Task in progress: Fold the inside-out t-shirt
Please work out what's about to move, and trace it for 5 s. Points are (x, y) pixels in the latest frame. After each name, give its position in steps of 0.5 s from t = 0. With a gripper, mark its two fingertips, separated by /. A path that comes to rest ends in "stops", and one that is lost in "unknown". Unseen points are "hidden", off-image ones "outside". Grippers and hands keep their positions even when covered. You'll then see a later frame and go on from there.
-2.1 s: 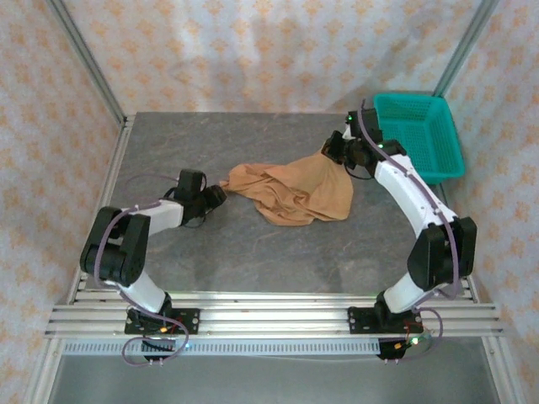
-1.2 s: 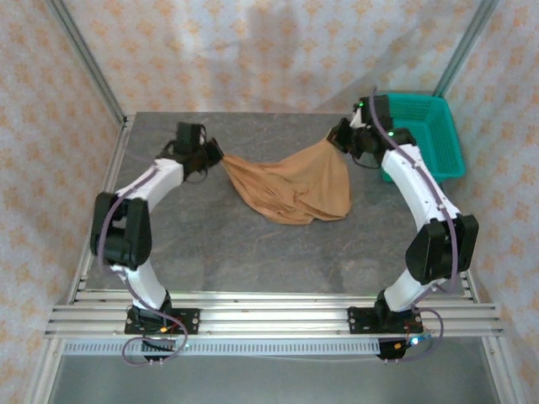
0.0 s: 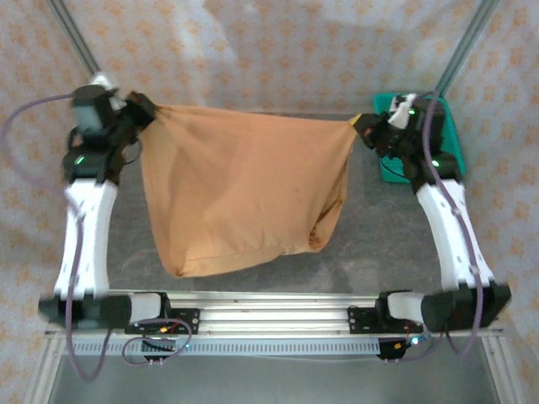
orange t-shirt: (243, 184) (250, 211) (254, 226) (256, 226) (263, 224) (271, 221) (274, 218) (273, 215) (271, 201) (272, 195) (273, 195)
robot's left gripper: (148, 101)/(148, 100) (177, 168)/(188, 164) (180, 244)/(192, 236) (199, 238)/(199, 237) (194, 173)/(195, 173) (203, 221)/(215, 216) (212, 243)/(223, 237) (228, 235)/(228, 235) (190, 185)/(191, 185) (219, 175)/(231, 176) (287, 217)/(299, 227)
robot's right gripper: (353, 122)/(353, 123) (340, 160)/(353, 171) (315, 208)/(329, 215) (321, 210)/(322, 210) (333, 191)/(333, 191) (338, 184)/(339, 184) (336, 178)/(336, 179) (334, 178)/(334, 179) (339, 190)/(340, 190) (326, 190)/(343, 200) (345, 193)/(361, 204)

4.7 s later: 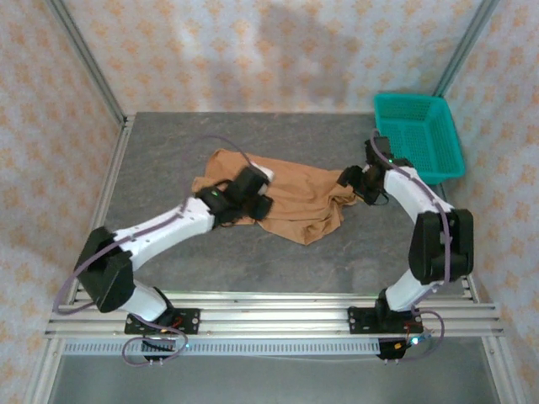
robot's left gripper: (254, 196)/(266, 202) (296, 219)/(308, 230) (301, 223)/(301, 223) (300, 212)/(300, 213) (276, 205)/(277, 206) (276, 219)/(277, 219) (277, 218)/(277, 218) (288, 200)/(288, 200) (293, 205)/(293, 205) (293, 202)/(293, 202) (293, 197)/(293, 197)
robot's right gripper: (342, 185)/(358, 196) (345, 194)/(361, 205) (339, 209)/(346, 214) (315, 217)/(319, 219) (332, 221)/(332, 222) (320, 211)/(333, 218) (313, 202)/(314, 203) (338, 176)/(338, 176) (332, 189)/(336, 191) (312, 205)/(321, 209) (308, 193)/(313, 196)

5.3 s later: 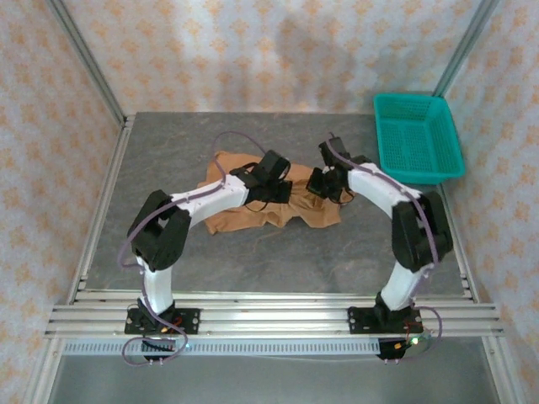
orange t-shirt: (271, 193) (280, 201) (286, 205) stops
robot's left gripper: (284, 194)/(285, 194) (283, 195)/(283, 195) (284, 202)/(284, 202) (282, 203)/(282, 203) (286, 208)/(286, 208) (286, 209)/(287, 209) (286, 209)/(286, 209) (287, 204)/(288, 204) (286, 203)/(286, 203) stops
robot's right gripper: (313, 192)/(314, 192) (324, 188)/(326, 190) (323, 189)/(324, 190) (309, 210)/(320, 217) (319, 204)/(325, 207) (312, 213)/(320, 217) (313, 212)/(313, 212) (319, 169)/(320, 170) (310, 203)/(316, 206) (299, 209)/(311, 215) (308, 184)/(308, 184)

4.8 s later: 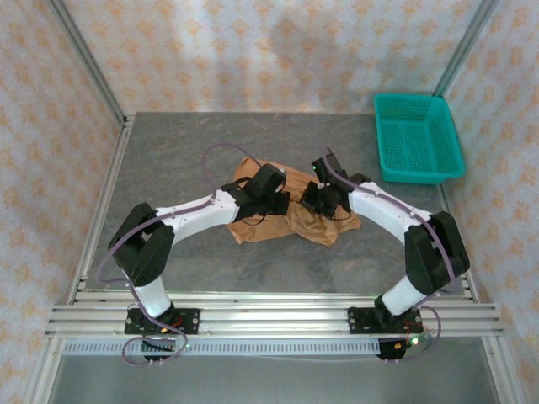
robot's left gripper: (284, 204)/(285, 204) (287, 196)/(287, 196) (274, 201)/(287, 203) (284, 199)/(297, 206) (295, 198)/(304, 205) (306, 192)/(307, 192) (294, 208)/(304, 211) (299, 203)/(311, 208) (301, 203)/(301, 203) stops
robot's right gripper: (306, 205)/(306, 205) (313, 181)/(314, 182) (314, 205)/(314, 206) (313, 201)/(313, 202) (312, 202)/(313, 202) (326, 202)/(326, 202) (340, 197)/(341, 198) (332, 197)/(332, 197) (346, 222)/(346, 222) (341, 209)/(345, 212) (319, 216)/(327, 222)

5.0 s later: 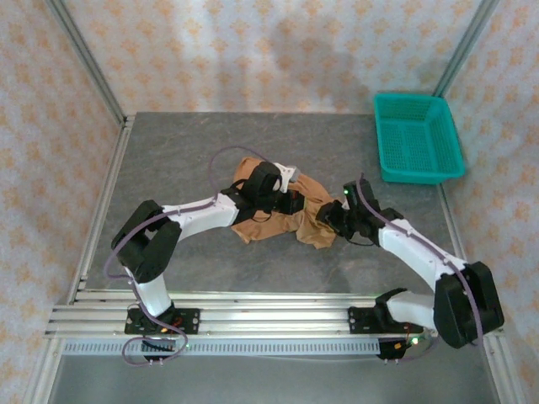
robot's left gripper: (305, 202)/(306, 202) (305, 202)/(306, 202) (298, 194)/(299, 194) (297, 198)/(297, 198) (296, 196)/(297, 196) (300, 198)/(300, 198) (300, 198)/(301, 198) (301, 197)/(301, 197) (301, 197)/(301, 198) (300, 199)/(300, 199) (302, 190)/(305, 190)
robot's right gripper: (319, 216)/(327, 222) (319, 215)/(320, 216) (328, 164)/(329, 165) (314, 200)/(327, 208) (329, 199)/(329, 199) (349, 212)/(357, 219) (341, 207)/(344, 210) (330, 214)/(339, 221) (328, 205)/(337, 212) (333, 203)/(333, 204) (341, 176)/(341, 177)

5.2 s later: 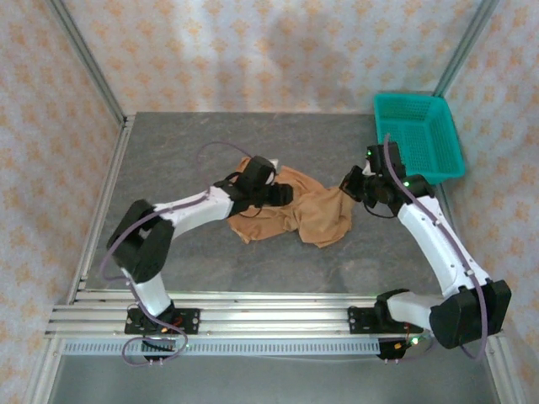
orange t-shirt: (289, 205) (291, 204) (291, 204) (275, 164) (276, 172) (276, 179) (272, 203) (273, 213) (269, 202) (264, 187) (263, 186)
robot's left gripper: (279, 194)/(291, 194) (233, 224)/(246, 223) (242, 231)/(243, 231) (163, 128)/(164, 128) (150, 117)/(150, 117) (116, 102)/(116, 102) (189, 120)/(190, 120) (195, 149)/(215, 144) (221, 210)/(239, 203) (207, 184)/(223, 177) (229, 205)/(241, 202)
robot's right gripper: (344, 186)/(344, 186) (360, 182)/(361, 182) (360, 182)/(360, 182) (392, 126)/(392, 126) (402, 107)/(402, 107) (435, 89)/(435, 89) (355, 106)/(356, 106) (318, 137)/(334, 146) (323, 214)/(340, 222) (315, 173)/(331, 180) (317, 225)/(326, 228)

